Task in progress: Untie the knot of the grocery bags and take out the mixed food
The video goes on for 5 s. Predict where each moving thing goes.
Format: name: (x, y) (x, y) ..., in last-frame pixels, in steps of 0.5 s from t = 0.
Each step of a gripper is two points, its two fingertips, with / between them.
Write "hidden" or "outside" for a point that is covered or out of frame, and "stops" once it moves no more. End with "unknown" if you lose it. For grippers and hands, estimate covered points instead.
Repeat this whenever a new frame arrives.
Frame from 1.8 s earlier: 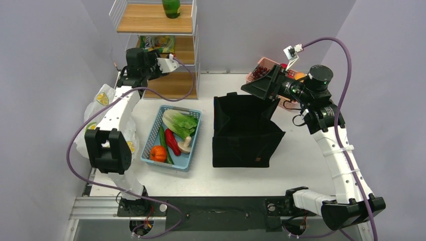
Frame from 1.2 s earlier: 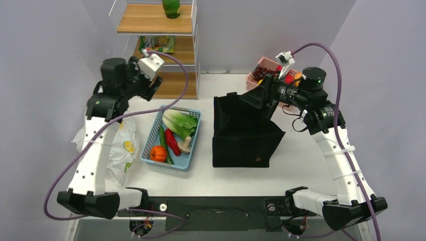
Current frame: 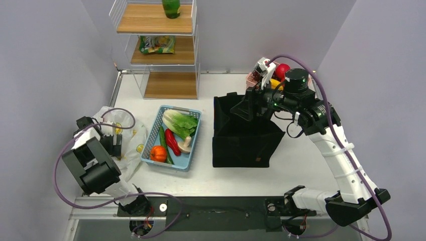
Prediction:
white plastic bag with lemon print: (120, 142) (116, 95) (143, 60) (183, 77) (175, 80) (187, 94) (180, 110) (183, 119) (190, 123) (196, 124) (206, 106)
robot's left gripper: (102, 159)/(120, 158) (105, 138)/(107, 138) (140, 84)/(141, 85) (176, 108)/(176, 109) (182, 123)/(180, 129) (132, 78)/(146, 101) (161, 90)/(164, 110) (176, 109)/(180, 130) (192, 114)/(195, 138) (197, 128)/(197, 132) (189, 108)/(190, 110)
robot's right gripper: (231, 110)/(241, 99) (227, 113)/(237, 100) (198, 121)/(208, 91) (177, 131)/(183, 100) (178, 109)/(179, 107) (202, 114)/(203, 112) (192, 131)/(192, 129) (183, 123)/(183, 121) (177, 123)/(177, 120) (184, 131)/(185, 124) (233, 113)/(246, 92)

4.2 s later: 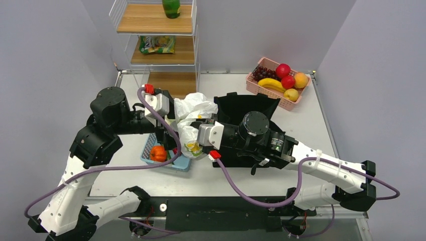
white plastic bag with lemon print: (192, 123) (198, 125) (211, 92) (241, 75) (238, 52) (268, 92) (265, 116) (248, 125) (255, 130) (251, 130) (250, 129)
black fabric tote bag: (246, 131) (246, 131) (246, 131) (246, 131) (246, 131) (244, 130) (243, 128) (249, 125) (253, 127) stops
robot's left gripper: (198, 118)/(199, 137) (191, 123)/(192, 126) (194, 90)/(195, 92) (219, 67)/(219, 69) (215, 46)/(215, 48) (248, 86)/(248, 88) (243, 115)/(243, 116) (215, 124)/(215, 125) (224, 124)/(224, 126) (226, 114)/(225, 131) (233, 92)/(236, 110)
robot's right gripper: (175, 124)/(176, 122) (201, 122)/(209, 100) (253, 110)/(271, 92) (272, 115)/(291, 105) (261, 116)/(269, 113) (268, 117)/(269, 117) (265, 112)/(266, 113) (271, 111)/(272, 111) (272, 113)/(273, 113) (274, 112)/(275, 112) (278, 115)/(279, 115)

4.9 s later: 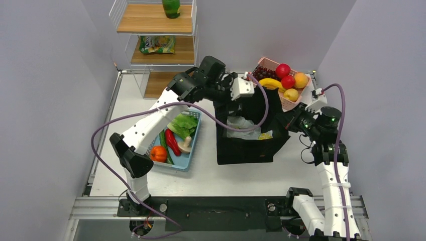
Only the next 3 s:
white plastic bag with lemon print: (248, 130) (266, 123) (300, 127) (323, 129) (331, 128) hidden hidden
black fabric tote bag: (251, 127) (270, 121) (305, 127) (324, 127) (330, 126) stops
robot's left gripper: (233, 95)/(235, 115) (217, 68)/(228, 83) (195, 69)/(209, 79) (166, 74)/(181, 79) (148, 77)/(164, 79) (120, 89)/(138, 86) (129, 112)/(149, 112)
robot's right gripper: (277, 115)/(278, 115) (296, 109)/(297, 109) (343, 117)/(345, 118) (364, 112)/(366, 113) (352, 91)/(375, 92) (296, 68)/(318, 65) (263, 108)/(281, 103)

